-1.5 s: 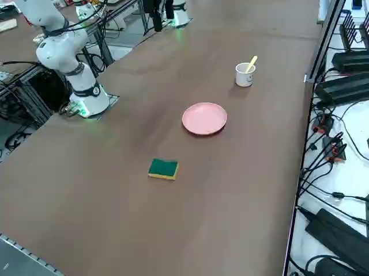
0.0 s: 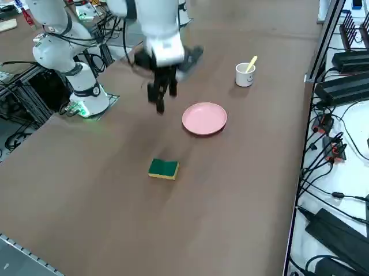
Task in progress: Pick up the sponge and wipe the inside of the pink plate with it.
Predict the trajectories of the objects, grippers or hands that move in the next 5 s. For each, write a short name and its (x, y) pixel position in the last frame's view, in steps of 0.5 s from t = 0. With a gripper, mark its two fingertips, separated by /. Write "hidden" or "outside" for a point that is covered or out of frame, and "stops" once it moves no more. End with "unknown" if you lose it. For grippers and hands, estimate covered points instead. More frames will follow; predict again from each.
green and yellow sponge: (164, 169) (164, 169) (164, 169) (164, 169) (164, 169) (168, 161) (173, 154) (179, 145) (190, 133) (202, 120) (203, 118)
gripper: (161, 111)/(174, 95) (155, 151)/(166, 133) (156, 169)/(166, 151) (159, 176)/(168, 158) (159, 178)/(168, 161) (161, 180)/(169, 165) (165, 176)/(171, 163) (180, 148)/(186, 137) (199, 121)/(205, 111) (202, 122)/(208, 113) (203, 124)/(208, 116)

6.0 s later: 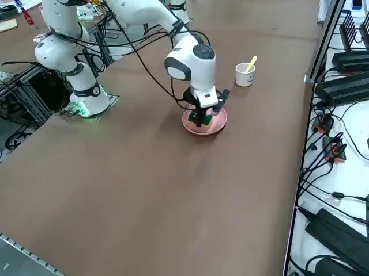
green and yellow sponge: (200, 120) (198, 122) (196, 124) (203, 120) (207, 116) (204, 113) (200, 114) (197, 118) (200, 121) (204, 121) (210, 115)
gripper: (199, 126)/(203, 119) (194, 131)/(198, 124) (195, 132)/(199, 124) (203, 129)/(206, 122) (207, 122)/(211, 116) (204, 119)/(208, 113) (198, 119)/(203, 113) (193, 127)/(198, 120) (194, 130)/(198, 123) (204, 128)/(208, 121) (211, 122)/(215, 115)

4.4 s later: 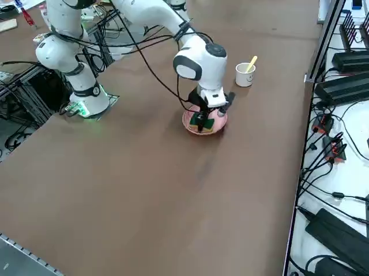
green and yellow sponge: (202, 122) (209, 116) (209, 112) (203, 110) (199, 115) (195, 119) (199, 119) (203, 119) (204, 117) (201, 112) (195, 112)
gripper: (201, 129)/(205, 123) (210, 123)/(214, 116) (210, 119)/(214, 112) (200, 117)/(205, 111) (196, 120)/(200, 114) (192, 126)/(197, 121) (195, 129)/(200, 123) (201, 128)/(206, 122) (206, 123)/(211, 116) (206, 117)/(211, 111) (192, 120)/(197, 113)

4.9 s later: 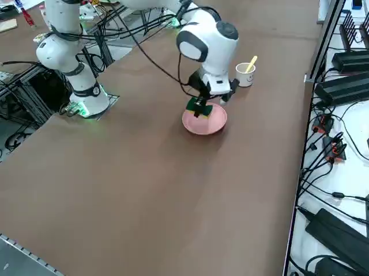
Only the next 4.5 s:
green and yellow sponge: (199, 108) (185, 127) (171, 147) (166, 154) (166, 157) (165, 161) stops
gripper: (197, 116)/(202, 109) (179, 136)/(184, 129) (168, 156)/(173, 147) (160, 167)/(166, 156) (158, 171)/(167, 154) (161, 169)/(170, 152) (170, 152)/(180, 135) (186, 115)/(198, 99) (188, 79)/(200, 64) (178, 52)/(189, 38)

